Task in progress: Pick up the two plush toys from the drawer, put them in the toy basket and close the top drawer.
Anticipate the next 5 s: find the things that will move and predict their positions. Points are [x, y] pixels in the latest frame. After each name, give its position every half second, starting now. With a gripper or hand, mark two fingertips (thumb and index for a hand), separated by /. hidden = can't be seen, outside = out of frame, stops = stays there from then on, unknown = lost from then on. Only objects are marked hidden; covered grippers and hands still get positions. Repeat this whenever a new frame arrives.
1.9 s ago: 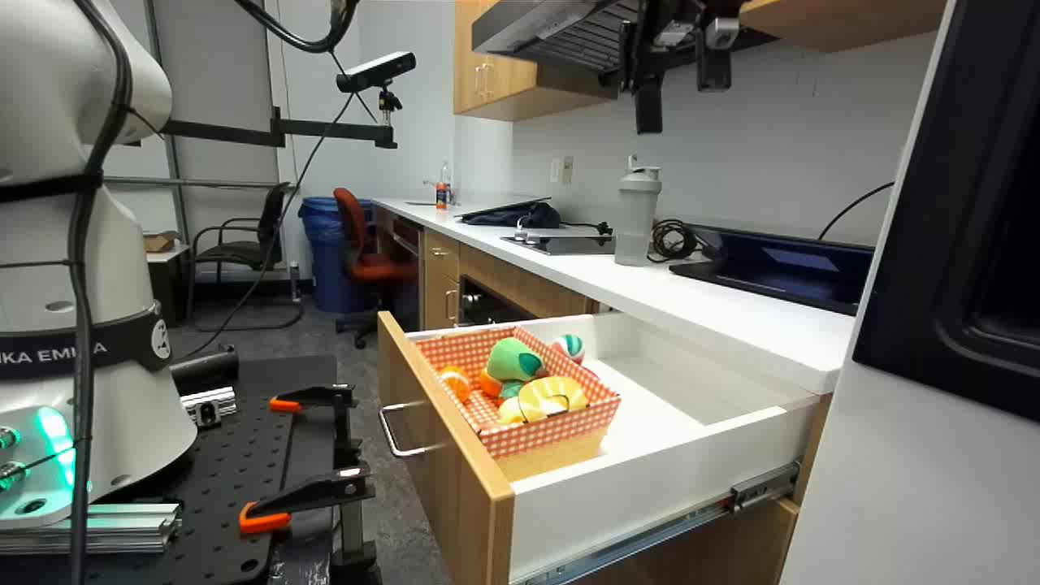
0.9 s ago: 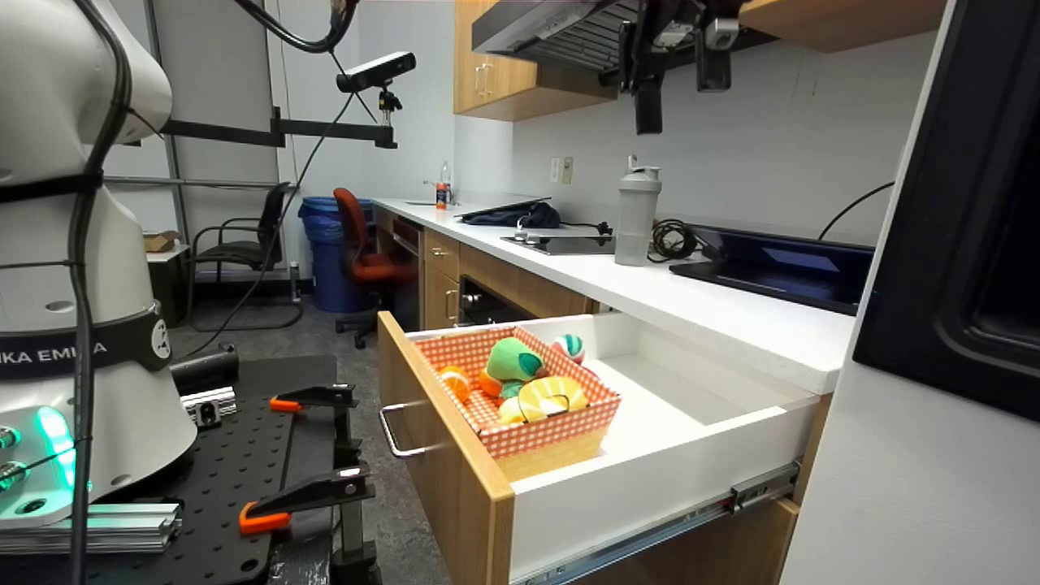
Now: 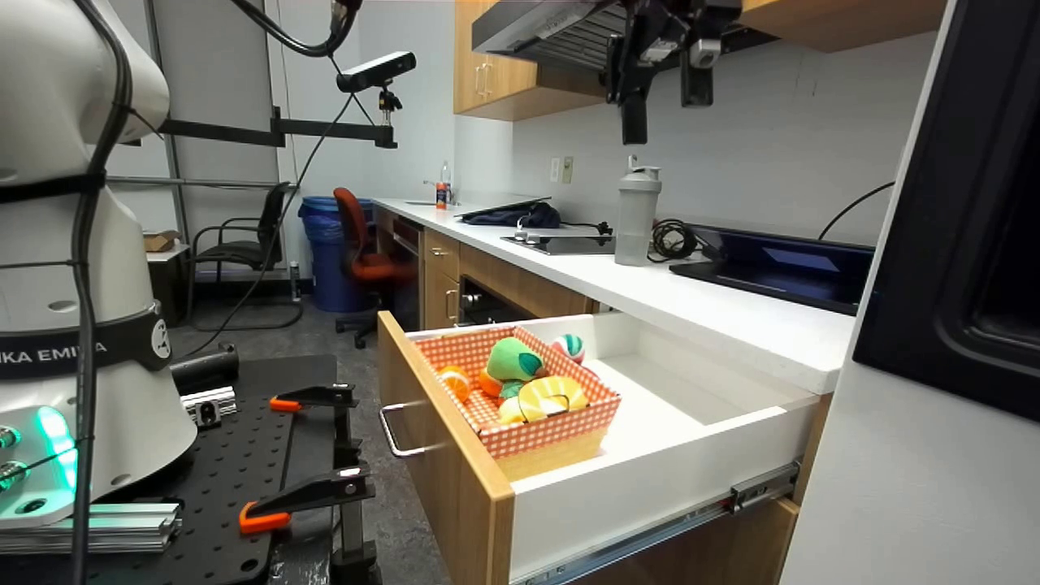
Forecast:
watermelon slice plush toy: [567, 359] [567, 359] [567, 359] [567, 359] [567, 359] [567, 359] [567, 359] [567, 359] [567, 359] [572, 350] [581, 330]
operator's hand: outside outside outside [135, 150]/[164, 159] [134, 165]/[170, 176] [137, 186]/[181, 197] [141, 204]/[185, 214] [144, 214]/[183, 226] [145, 221]/[179, 233] [146, 224]/[177, 237] outside
gripper: [698, 108]/[639, 145] [639, 144]/[592, 164] [570, 187]/[536, 190] [537, 220]/[504, 216] [548, 249]/[514, 243] [572, 283]/[537, 277] [589, 308]/[553, 300] [590, 331]/[555, 321] [582, 346]/[548, 334] [567, 354]/[552, 348] [563, 349]/[559, 348]

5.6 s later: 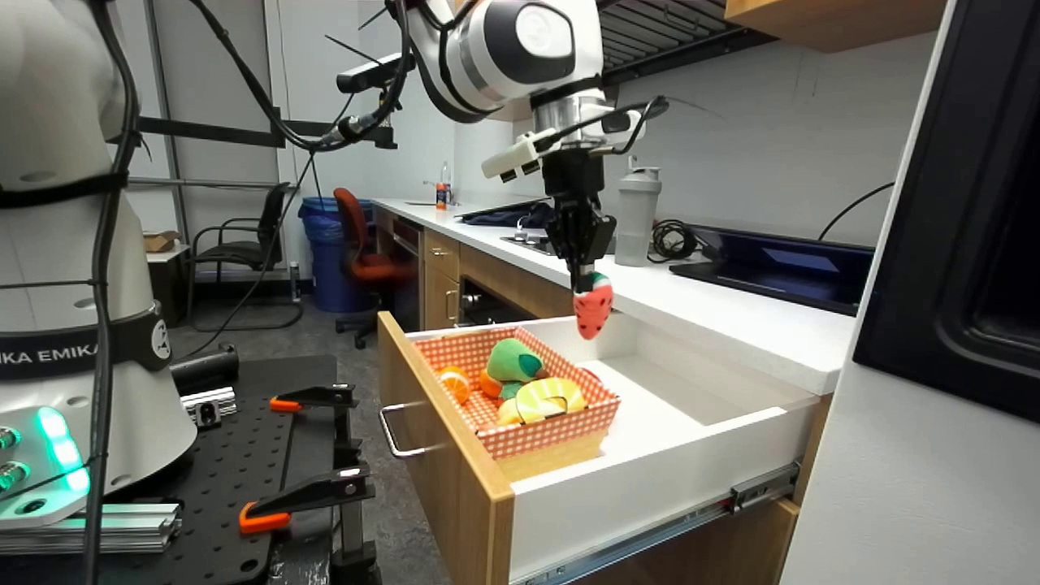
watermelon slice plush toy: [593, 305] [559, 295] [511, 305] [469, 364] [466, 379] stops
operator's hand: outside outside outside outside [123, 169]/[145, 179] [132, 186]/[170, 197] [147, 202]/[200, 219] [153, 219]/[207, 239] [152, 232]/[192, 252] [146, 227]/[183, 242] [140, 203]/[182, 214]
gripper: [585, 292]/[581, 292] [555, 271]/[552, 271] [496, 287]/[493, 287] [494, 286]/[475, 285] [511, 279]/[480, 277] [535, 282]/[502, 279] [556, 302]/[523, 296] [579, 318]/[548, 311] [592, 325]/[562, 319] stops

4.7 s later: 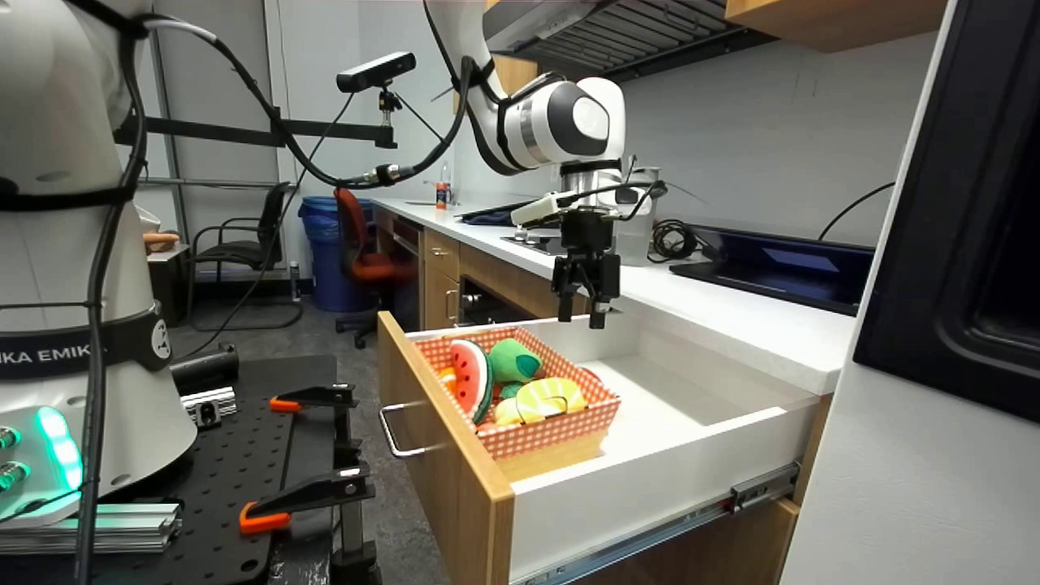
round red plush toy: hidden hidden hidden hidden hidden hidden hidden [587, 392] [583, 366] [577, 336] [552, 323]
operator's hand: [143, 224]/[179, 237] [139, 193]/[184, 203] [140, 196]/[188, 207] [143, 212]/[191, 226] [149, 229]/[195, 245] [154, 246]/[198, 264] [150, 241]/[187, 258] outside outside outside outside
gripper: [596, 327]/[567, 321] [596, 327]/[567, 321] [596, 328]/[567, 321] [601, 343]/[571, 336] [598, 368]/[569, 357] [597, 387]/[571, 373] [598, 395]/[582, 385] [595, 395]/[589, 391] [592, 370]/[587, 367] [587, 331]/[583, 330] [562, 317]/[559, 317]

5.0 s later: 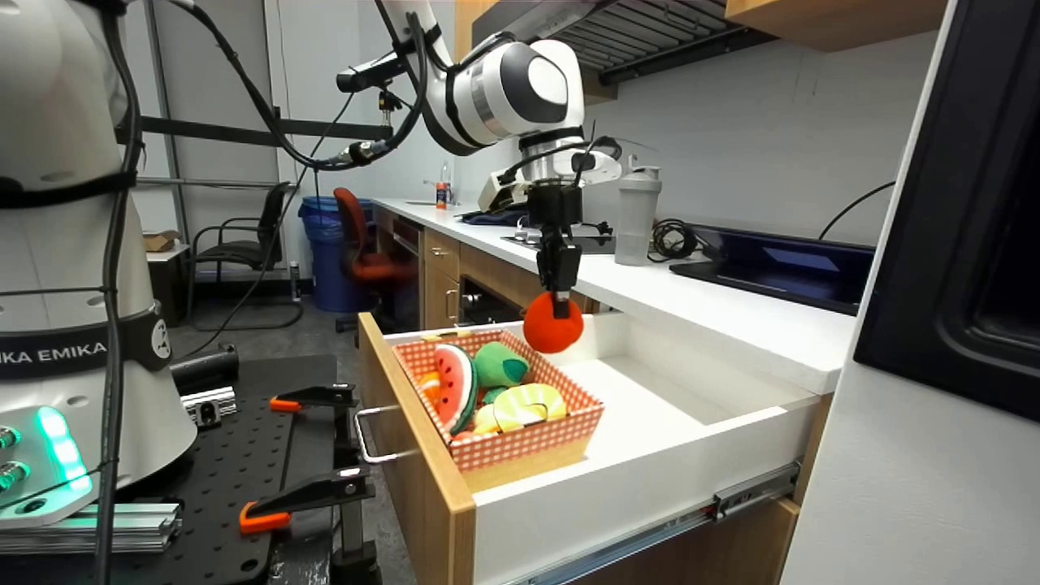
watermelon slice plush toy: [453, 388] [453, 388] [453, 388] [453, 388] [454, 384] [455, 380] [455, 380] [455, 380] [455, 380] [462, 379] [474, 376]
round red plush toy: [552, 323] [543, 316] [523, 326] [501, 338] [479, 374] [470, 398] [470, 398] [470, 398] [470, 398] [477, 397] [490, 394]
red checkered toy basket: [496, 409] [496, 409] [496, 409] [496, 409] [496, 409] [496, 409] [496, 409] [496, 409] [496, 409] [504, 408] [517, 405]
gripper: [562, 317]/[559, 317] [553, 310]/[551, 309] [528, 313]/[526, 313] [504, 328]/[502, 327] [503, 324]/[499, 321] [484, 309]/[485, 305] [455, 302]/[461, 298] [424, 305]/[426, 303] [379, 309]/[379, 309] [349, 325]/[349, 325] [339, 347]/[339, 347]

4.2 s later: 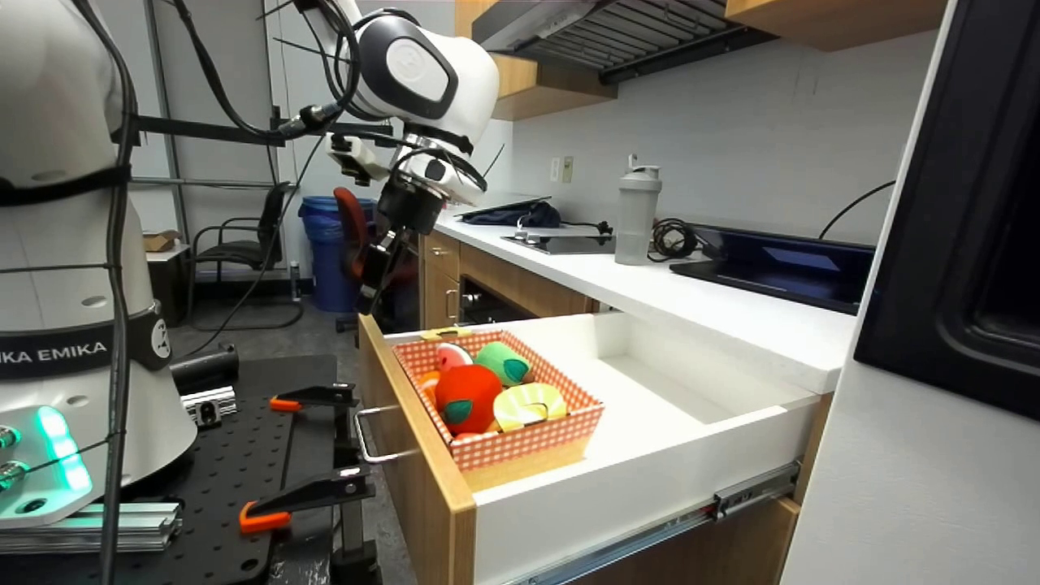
watermelon slice plush toy: [455, 380] [467, 378] [478, 375] [497, 372] [527, 367] [541, 364] [546, 362] [546, 362] [546, 362] [546, 362] [567, 358]
round red plush toy: [470, 398] [482, 396] [495, 393] [517, 390] [549, 385] [566, 382] [572, 380] [572, 380] [572, 380] [572, 380] [596, 376]
white drawer with wooden front: [554, 442] [566, 438] [577, 435] [595, 430] [619, 422] [631, 419] [635, 418] [635, 418] [635, 418] [637, 418] [655, 412]
red checkered toy basket: [496, 409] [509, 406] [522, 403] [544, 399] [575, 392] [591, 388] [596, 387] [596, 387] [596, 387] [598, 387] [621, 382]
gripper: [364, 313]/[364, 313] [339, 336]/[339, 336] [358, 350]/[358, 350] [408, 347]/[408, 347] [450, 343]/[450, 343] [492, 330]/[492, 330] [504, 328]/[504, 328] [459, 344]/[459, 344] [455, 357]/[455, 357] [484, 376]/[484, 376] [515, 373]/[515, 373]

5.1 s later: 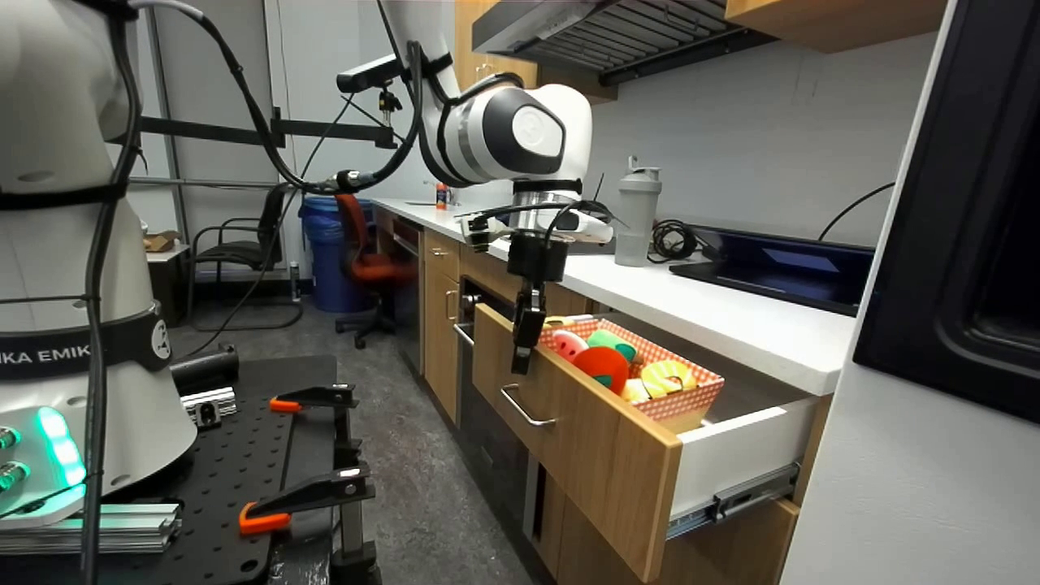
watermelon slice plush toy: [570, 357] [596, 353] [622, 348] stops
round red plush toy: [600, 375] [628, 369] [656, 363] stops
white drawer with wooden front: [658, 411] [679, 405] [699, 399] stops
red checkered toy basket: [624, 382] [651, 377] [677, 371] stops
gripper: [520, 372]/[520, 372] [568, 368]/[568, 367] [591, 365]/[591, 364] [592, 364]/[591, 364] [594, 363]/[594, 363] [581, 365]/[581, 365] [545, 354]/[545, 354] [490, 341]/[490, 341] [478, 338]/[480, 336] stops

